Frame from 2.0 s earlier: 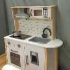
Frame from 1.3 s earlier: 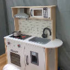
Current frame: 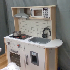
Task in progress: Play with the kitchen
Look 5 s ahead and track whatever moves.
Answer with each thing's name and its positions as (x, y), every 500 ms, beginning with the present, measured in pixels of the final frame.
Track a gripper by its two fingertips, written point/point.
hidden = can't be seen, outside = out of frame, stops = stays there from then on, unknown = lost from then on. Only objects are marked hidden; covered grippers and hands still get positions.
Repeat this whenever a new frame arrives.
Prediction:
white robot gripper: (2, 48)/(0, 47) (5, 48)/(0, 46) (8, 47)/(1, 45) (9, 45)/(3, 44) (11, 44)/(4, 43) (11, 43)/(6, 42) (10, 43)/(7, 42) (10, 43)/(7, 42) (10, 44)/(7, 42) (10, 44)/(8, 42) (10, 44)/(8, 42)

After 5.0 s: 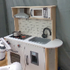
white robot gripper: (10, 44)/(8, 42) (9, 44)/(8, 42) (9, 44)/(8, 42) (10, 45)/(8, 41) (9, 46)/(7, 41) (8, 47)/(5, 41) (7, 45)/(4, 38) (5, 41)/(2, 34) (4, 38)/(2, 30) (3, 35)/(1, 28) (2, 33)/(0, 25)

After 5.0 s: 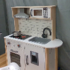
white robot gripper: (2, 33)/(0, 25) (2, 31)/(1, 23) (2, 29)/(2, 21) (3, 29)/(4, 22) (3, 29)/(6, 22) (5, 30)/(9, 24) (7, 31)/(12, 26) (8, 32)/(13, 27) (9, 33)/(13, 28) (9, 33)/(14, 29) (10, 34)/(16, 30)

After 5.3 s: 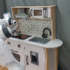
white robot gripper: (11, 34)/(16, 31) (11, 34)/(17, 31) (12, 34)/(17, 31) (12, 34)/(17, 31) (11, 34)/(17, 31) (12, 34)/(17, 32) (13, 34)/(17, 32) (13, 34)/(17, 32) (13, 34)/(18, 32) (14, 34)/(18, 32) (15, 34)/(17, 33)

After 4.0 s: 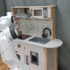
small steel pot: (18, 34) (18, 34) (18, 34) (18, 33) (17, 32) (16, 32) (15, 31) (15, 31) hidden hidden hidden
white robot gripper: (13, 34)/(18, 32) (14, 34)/(18, 32) (15, 34)/(17, 33) (16, 34)/(17, 33) (15, 32)/(16, 32) (13, 32)/(15, 31) (13, 32)/(14, 31) (11, 32)/(13, 31) (5, 33)/(6, 32) outside outside

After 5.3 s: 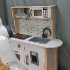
white robot gripper: outside outside outside outside outside (3, 36)/(4, 35) (5, 37)/(6, 36) (8, 38)/(9, 37) (12, 38)/(13, 38) (16, 38)/(17, 38) (20, 38)/(21, 38)

